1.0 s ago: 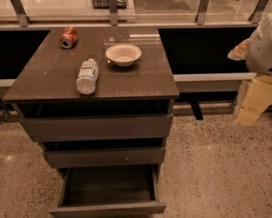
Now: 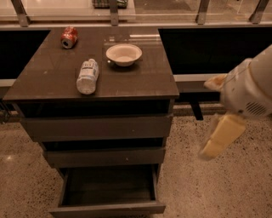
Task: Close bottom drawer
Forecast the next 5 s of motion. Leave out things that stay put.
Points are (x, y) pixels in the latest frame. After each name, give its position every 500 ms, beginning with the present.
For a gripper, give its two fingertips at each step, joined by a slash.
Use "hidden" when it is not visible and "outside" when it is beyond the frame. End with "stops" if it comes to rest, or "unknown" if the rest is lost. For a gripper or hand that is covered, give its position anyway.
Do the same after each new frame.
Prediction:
robot gripper with yellow fingers: (205, 84)/(203, 157) (181, 115)/(179, 184) (175, 121)/(171, 187) (166, 136)/(157, 193) (162, 144)/(152, 199) (161, 155)/(151, 208) (159, 165)/(149, 216) (156, 171)/(149, 216) (153, 173)/(149, 216) (146, 188)/(145, 216) (144, 199)/(143, 216)

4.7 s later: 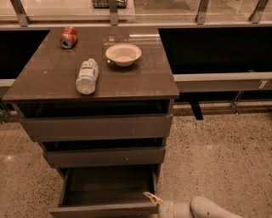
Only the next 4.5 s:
dark grey drawer: (108, 192) (108, 192) (108, 192) (108, 192) (108, 192) (109, 191) (109, 187) (109, 180) (110, 176) (110, 174)
robot gripper with yellow fingers: (144, 193)/(143, 216) (143, 202)/(143, 216) (142, 211)/(143, 216) (142, 216)/(142, 216) (142, 216)/(142, 216) (140, 214)/(140, 216) (139, 205)/(139, 207) (141, 194)/(141, 197) (142, 186)/(142, 189) (142, 182)/(142, 184)

